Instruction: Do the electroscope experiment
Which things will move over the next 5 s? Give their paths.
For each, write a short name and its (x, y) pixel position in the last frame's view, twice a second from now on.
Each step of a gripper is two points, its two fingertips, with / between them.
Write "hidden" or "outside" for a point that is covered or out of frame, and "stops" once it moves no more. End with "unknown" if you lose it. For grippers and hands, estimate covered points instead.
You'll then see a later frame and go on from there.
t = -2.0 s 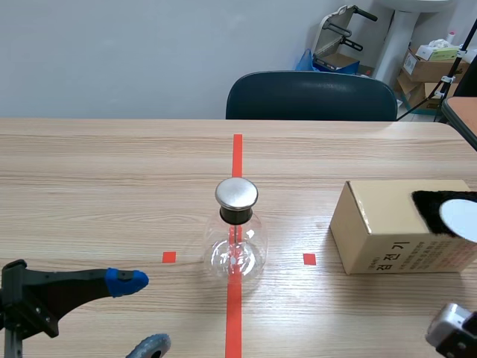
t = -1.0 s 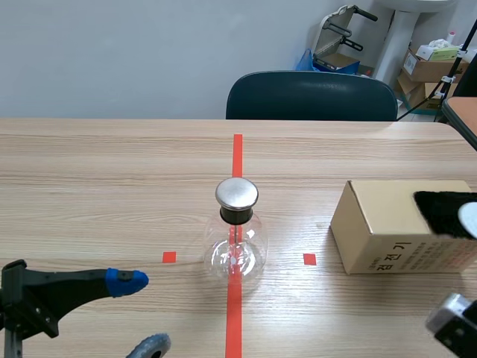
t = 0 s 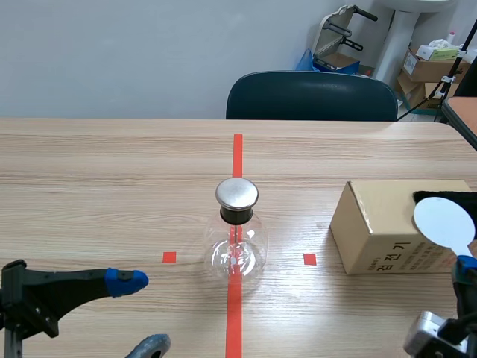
white round plastic paddle: (446, 226) (471, 222) (448, 225) (444, 226) (445, 225) (475, 221) (463, 223) (460, 224) (468, 193) (470, 138) (431, 115)
robot's left gripper: (147, 287)/(163, 335) (146, 287)/(163, 335) (146, 287)/(163, 335) (147, 288)/(163, 336) (147, 288)/(163, 336) (150, 287)/(168, 334) (150, 286)/(168, 334) (150, 286)/(168, 334) (152, 290)/(166, 329) (180, 288)/(181, 291) (194, 284)/(194, 284)
robot's right gripper: (464, 269)/(464, 268) outside outside (455, 267)/(455, 267) (465, 267)/(465, 267) outside (476, 265)/outside (476, 265)/outside outside outside (439, 155)/(440, 154)

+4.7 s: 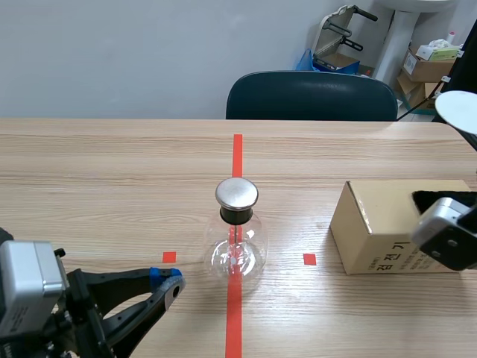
white round plastic paddle: (468, 115) (406, 116) (355, 125) (337, 149) (338, 169) (340, 172) stops
robot's left gripper: (181, 281)/(181, 281) (205, 293)/(205, 293) (208, 282)/(208, 282) (201, 270)/(201, 270) (193, 262)/(193, 262) stops
robot's right gripper: outside (410, 157)/(411, 155) (359, 156)/(359, 155) (342, 187)/(343, 186) (346, 207)/(346, 206) (350, 208)/(350, 207) stops

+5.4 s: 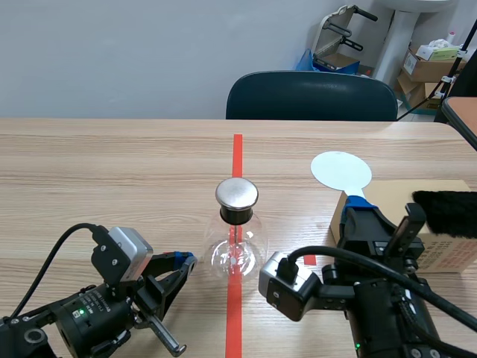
white round plastic paddle: (343, 174) (338, 174) (298, 179) (251, 189) (236, 194) (261, 186) (340, 178) (398, 178) (352, 173) (265, 183) (249, 189)
robot's right gripper: (350, 209)/(351, 208) (350, 209)/(351, 208) (309, 213)/(309, 212) (268, 224)/(268, 223) (259, 228)/(259, 227) (269, 224)/(269, 223) (354, 209)/(354, 208) (398, 213)/(399, 212) (355, 209)/(356, 208) (283, 219)/(283, 218) (270, 224)/(270, 223)

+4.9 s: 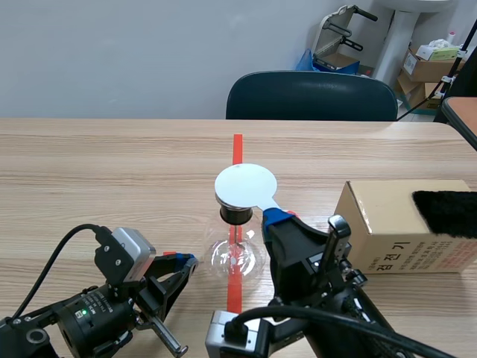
white round plastic paddle: (249, 189) (248, 189) (299, 179) (389, 177) (402, 179) (402, 179) (401, 179) (401, 179) (357, 175) (284, 177) (252, 182)
robot's right gripper: (270, 224)/(270, 223) (270, 224)/(270, 223) (312, 212)/(313, 211) (392, 212)/(392, 211) (401, 214)/(402, 213) (401, 214)/(402, 213) (401, 214)/(402, 213) (400, 214)/(401, 213) (367, 209)/(367, 208) (299, 214)/(299, 213) (269, 218)/(269, 217)

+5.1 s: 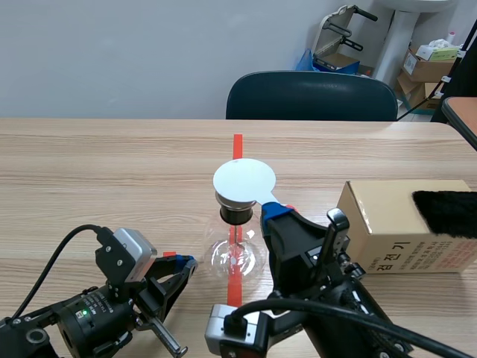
white round plastic paddle: (247, 183) (247, 183) (247, 183) (247, 183) (247, 183) (246, 183) (246, 183) (285, 178) (333, 172) (350, 169) (319, 169)
robot's right gripper: (269, 218)/(269, 217) (269, 218)/(269, 217) (269, 218)/(269, 217) (269, 218)/(269, 217) (269, 218)/(269, 217) (269, 218)/(269, 217) (268, 218)/(268, 217) (267, 219)/(267, 218) (341, 203)/(342, 202) (374, 204)/(375, 203) (342, 203)/(342, 202)

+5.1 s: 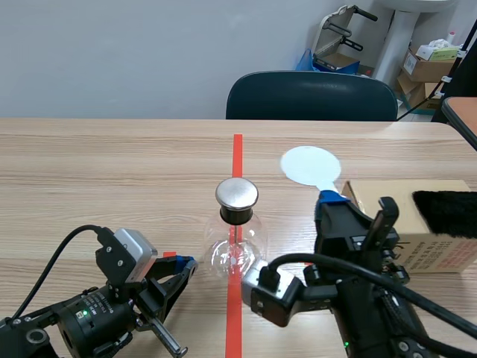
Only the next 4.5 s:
white round plastic paddle: (313, 169) (247, 184) (240, 186) (245, 185) (311, 170) (361, 169) (322, 169) (250, 183) (232, 190) (246, 185)
robot's right gripper: (325, 204)/(325, 203) (268, 218)/(269, 217) (262, 221)/(262, 220) (268, 219)/(268, 218) (323, 205)/(323, 204) (365, 204)/(366, 203) (331, 204)/(332, 203) (270, 218)/(270, 217) (256, 224)/(256, 223) (260, 223)/(260, 222)

